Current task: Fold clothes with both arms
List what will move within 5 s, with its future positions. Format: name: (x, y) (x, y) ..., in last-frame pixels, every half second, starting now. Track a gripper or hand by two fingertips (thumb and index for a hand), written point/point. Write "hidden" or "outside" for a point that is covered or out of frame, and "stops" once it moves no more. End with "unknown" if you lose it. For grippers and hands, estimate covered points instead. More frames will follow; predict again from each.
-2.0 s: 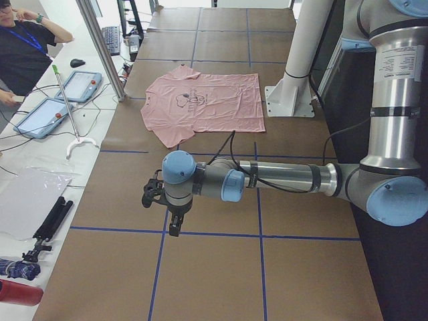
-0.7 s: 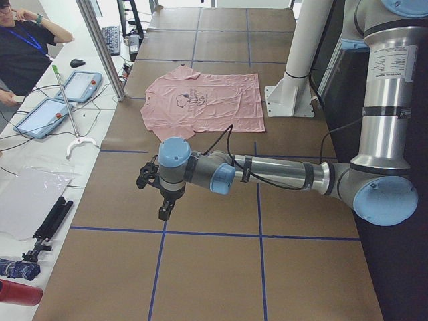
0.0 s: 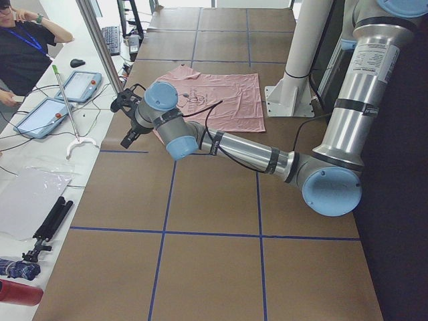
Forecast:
robot's left gripper: (127, 145)/(142, 128) (132, 136)/(146, 120) (137, 138)/(150, 124) (137, 136)/(150, 121) stops
robot's right gripper: (196, 1)/outside outside (174, 19)/(175, 13) (176, 48)/(177, 42) (179, 61)/(180, 56) (180, 66)/(181, 61) (182, 67)/(183, 62) (183, 68)/(184, 64) (184, 69)/(184, 65) stops

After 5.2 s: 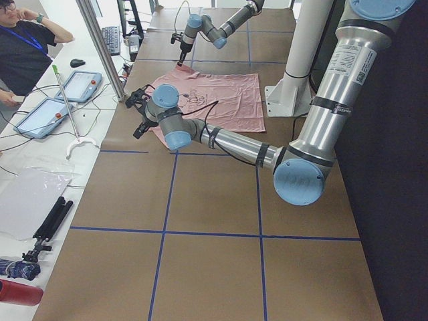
robot's left gripper: (139, 135)/(152, 121) (139, 136)/(152, 122) (139, 136)/(152, 122) (139, 136)/(152, 122) (143, 134)/(151, 119) (150, 145)/(156, 132) (162, 148)/(166, 137) (164, 150)/(167, 140) (167, 150)/(170, 141) stops
robot's right gripper: (180, 67)/(180, 67) (175, 73)/(176, 72) (177, 81)/(178, 81) (174, 82)/(176, 76) (164, 62)/(165, 53) (167, 44)/(166, 37) stops

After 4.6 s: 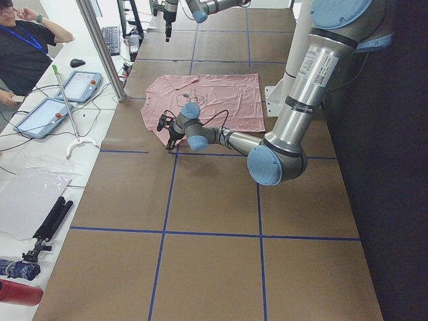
hand on the right: (18, 16)/(13, 9) (18, 16)/(13, 9) (18, 16)/(13, 9) (19, 13)/(15, 8) (21, 10)/(18, 5) (23, 7)/(21, 3) (33, 4)/(32, 1) (44, 4)/(42, 0) (49, 6)/(46, 1) (44, 9)/(41, 4) (32, 12)/(29, 7)
robot's left gripper: (167, 149)/(170, 142) (168, 147)/(170, 143) (169, 141)/(169, 141) (168, 122)/(168, 122) (169, 107)/(169, 107) (169, 107)/(169, 104) (187, 97)/(189, 86) (218, 99)/(220, 85) (245, 114)/(244, 101) (254, 128)/(253, 116) (258, 131)/(256, 122)
robot's right gripper: (168, 43)/(167, 36) (168, 43)/(167, 36) (168, 43)/(167, 36) (168, 43)/(167, 36) (168, 43)/(167, 36) (168, 42)/(168, 35) (182, 48)/(183, 42) (218, 61)/(221, 55) (242, 70)/(245, 65) (247, 72)/(249, 67) (247, 72)/(249, 67)

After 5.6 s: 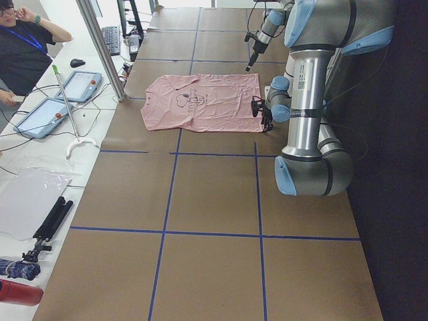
robot's left gripper: (264, 132)/(262, 124) (264, 132)/(262, 125) (263, 130)/(263, 128) (262, 128)/(262, 128) (261, 127)/(261, 127) (260, 124)/(260, 124) (260, 123)/(260, 123) (260, 122)/(260, 122) (260, 122)/(260, 122) (260, 121)/(260, 121) (260, 109)/(260, 109)
robot's right gripper: (247, 72)/(249, 67) (247, 72)/(249, 67) (247, 72)/(249, 67) (247, 72)/(249, 67) (251, 72)/(252, 67) (253, 76)/(255, 71) (254, 79)/(256, 75) (254, 79)/(255, 74) (254, 78)/(254, 76) (253, 77)/(253, 76) (248, 69)/(248, 69)

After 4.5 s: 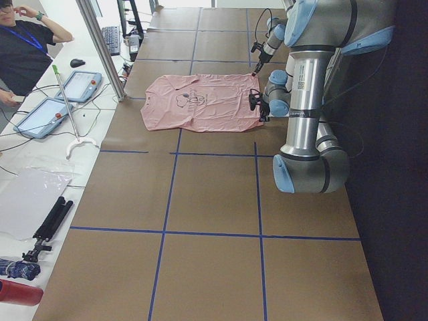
pink T-shirt: (203, 103) (202, 99) (202, 94) (210, 95) (215, 99) (209, 101) (204, 103) (202, 105) stops
robot's left gripper: (260, 121)/(260, 121) (260, 109)/(260, 109) (256, 87)/(256, 87) (267, 65)/(267, 65) (255, 73)/(255, 73) (226, 83)/(226, 82) (198, 97)/(198, 97) (181, 115)/(181, 115) (176, 125)/(176, 125) (175, 128)/(175, 125) (184, 124)/(187, 112)
robot's right gripper: (253, 77)/(253, 76) (248, 69)/(248, 69) (243, 56)/(243, 56) (257, 45)/(257, 44) (244, 47)/(244, 46) (219, 46)/(219, 46) (196, 53)/(197, 52) (179, 67)/(180, 67) (177, 71)/(177, 71) (176, 74)/(178, 70) (177, 70)/(181, 62)

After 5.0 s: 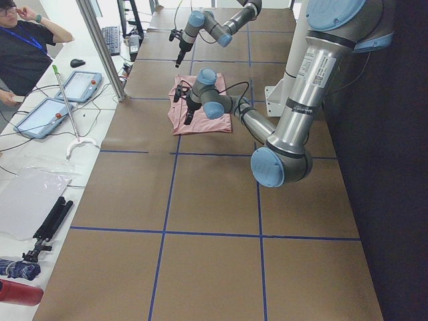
pink T-shirt: (200, 105) (200, 105) (200, 105) (200, 105) (200, 105) (200, 105) (197, 106) (189, 112) (183, 115) (177, 117) (172, 119)
robot's left gripper: (186, 124)/(189, 112) (212, 129)/(213, 116) (223, 129)/(223, 119) (226, 131)/(226, 122) (229, 131)/(229, 125) (230, 126)/(230, 126) (221, 130)/(221, 129) (183, 141)/(183, 141) (143, 141)/(143, 141) (133, 143)/(136, 139) (129, 141)/(140, 129)
robot's right gripper: (177, 68)/(181, 61) (179, 59)/(181, 51) (179, 58)/(181, 51) (179, 58)/(181, 51) (179, 58)/(181, 51) (179, 58)/(181, 50) (179, 57)/(181, 50) (179, 58)/(181, 50) (179, 58)/(181, 50) (179, 58)/(182, 51) (181, 67)/(186, 62)

